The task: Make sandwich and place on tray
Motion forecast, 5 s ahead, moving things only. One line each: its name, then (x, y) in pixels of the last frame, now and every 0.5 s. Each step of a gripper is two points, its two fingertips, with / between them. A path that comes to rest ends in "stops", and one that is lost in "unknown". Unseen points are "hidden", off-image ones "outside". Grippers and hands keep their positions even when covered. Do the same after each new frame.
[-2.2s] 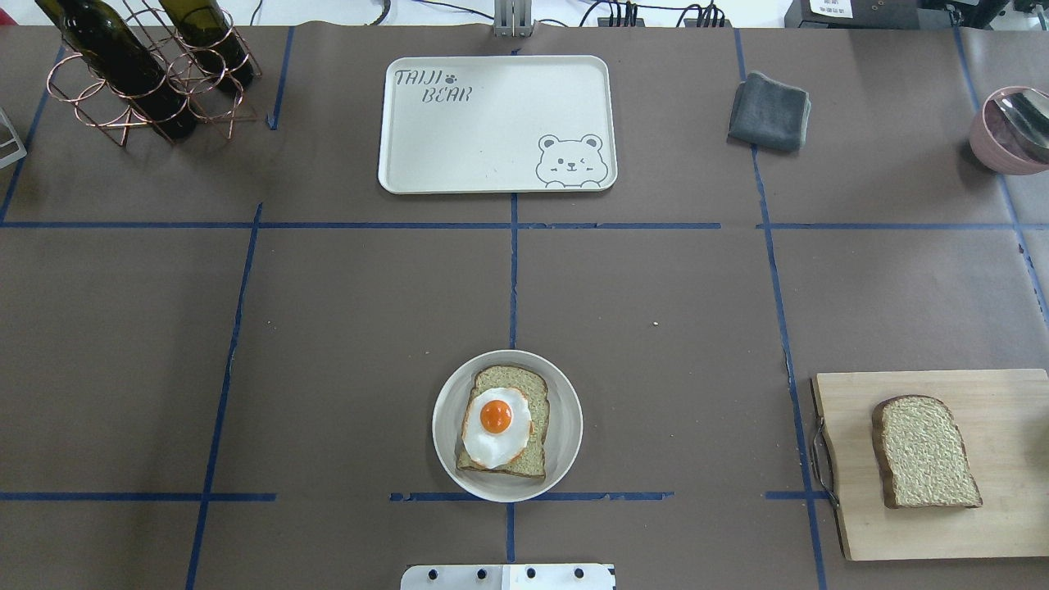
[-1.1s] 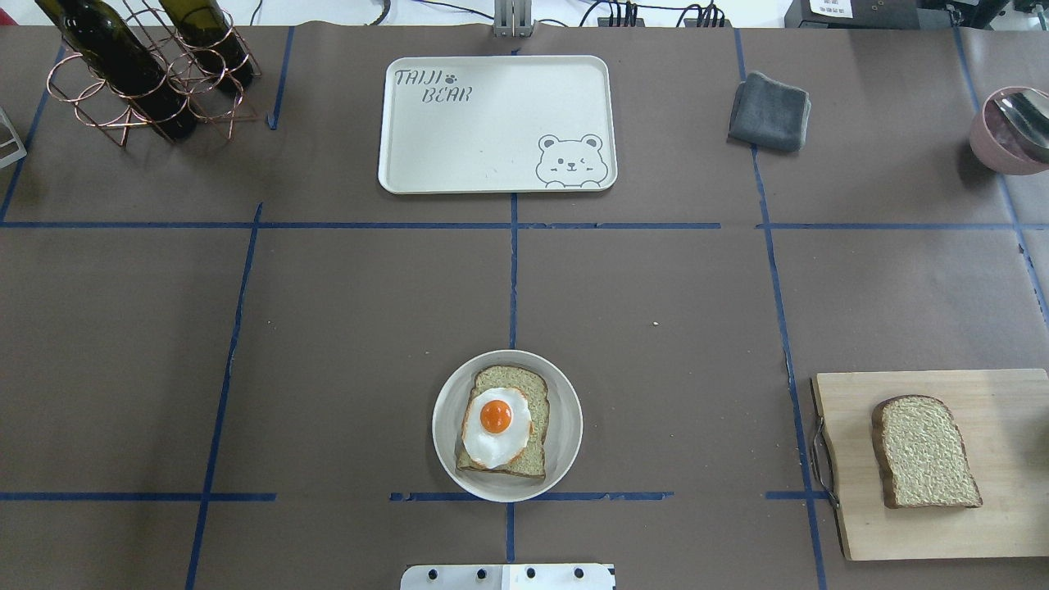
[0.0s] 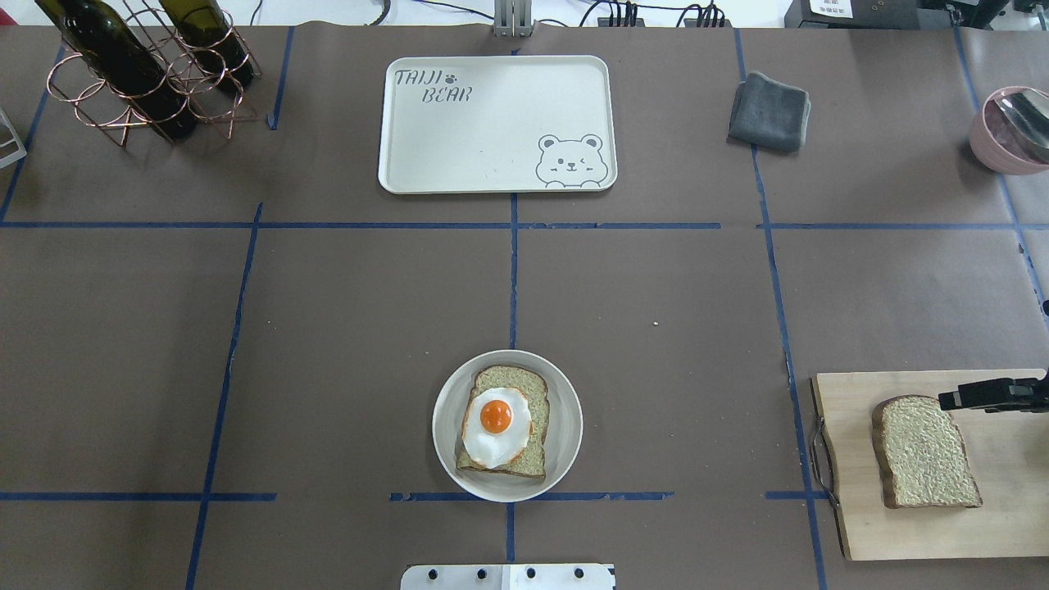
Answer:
plain bread slice: (926, 452) (926, 452) (926, 452) (926, 452) (914, 444) (888, 420) (764, 400) (618, 392) (512, 390) (505, 400) (500, 406)
robot's right gripper: (941, 402)/(984, 404) (941, 427)/(981, 428) (933, 432)/(967, 431) (941, 431)/(948, 431) (935, 430)/(940, 430) (932, 402)/(934, 402) (807, 332)/(808, 333) (628, 344)/(630, 344) (540, 377)/(543, 378) (531, 389)/(534, 390) (533, 369)/(561, 373)

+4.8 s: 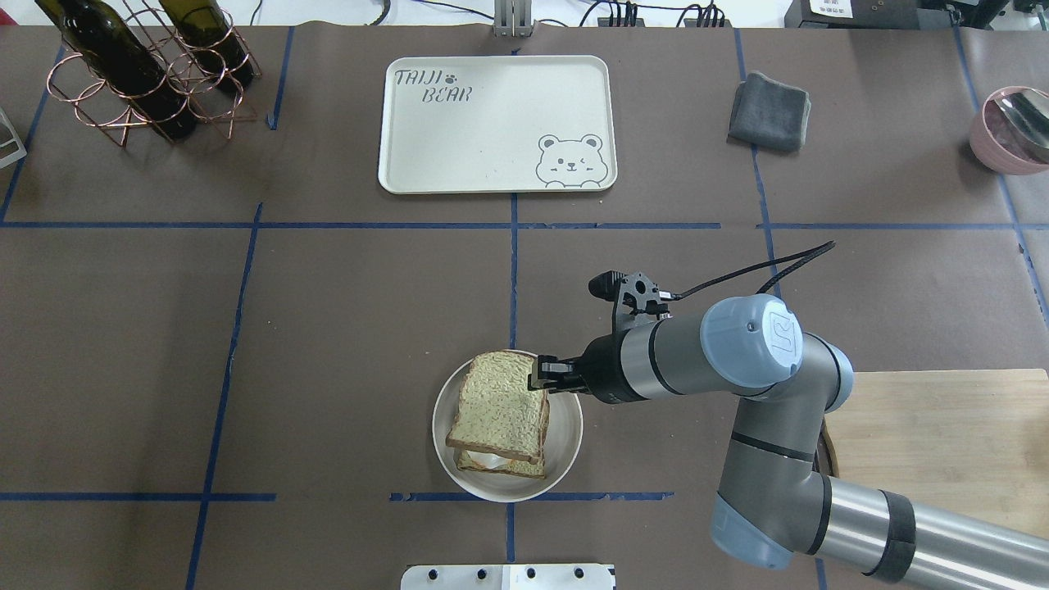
plain bread slice: (500, 406) (500, 406) (500, 406) (500, 406) (500, 406) (500, 406) (500, 406) (500, 406) (497, 405) (499, 397) (507, 370)
round white plate: (506, 424) (506, 424) (506, 424) (506, 424) (506, 424) (506, 424) (506, 424) (506, 424) (505, 423) (505, 418) (506, 394)
bread slice with fried egg: (503, 423) (503, 423) (503, 423) (503, 423) (503, 423) (503, 423) (503, 423) (503, 423) (502, 422) (504, 415) (508, 391)
robot's left gripper: outside outside outside outside (75, 192)/(118, 214) (283, 295)/(334, 305) (391, 378)/(428, 377) (413, 392)/(449, 392) (431, 399)/(452, 399) (443, 400)/(452, 400) (451, 401)/(454, 401)
robot's right gripper: (531, 384)/(542, 386) (566, 329)/(619, 342) (691, 267)/(751, 269) (915, 237)/(971, 222) outside outside outside stops

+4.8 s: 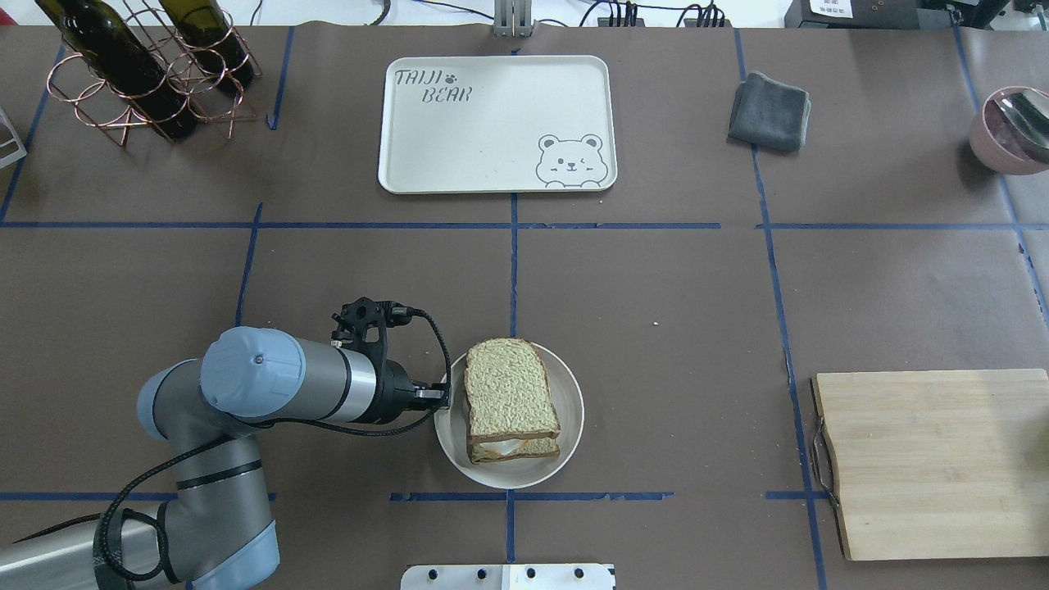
plain bread slice: (510, 390) (503, 335) (501, 261) (512, 155) (507, 106) (501, 96) stops
round white plate: (508, 413) (502, 359) (501, 285) (511, 179) (505, 130) (499, 120) stops
bread slice with fried egg: (510, 410) (504, 357) (503, 284) (513, 179) (508, 129) (503, 119) stops
robot's left gripper: (449, 401)/(452, 401) (445, 375)/(448, 375) (437, 281)/(439, 281) (451, 178)/(454, 177) (449, 121)/(452, 120) (440, 121)/(451, 119) (422, 119)/(467, 112) (364, 117)/(417, 114) (214, 129)/(273, 139) outside/(23, 172) outside

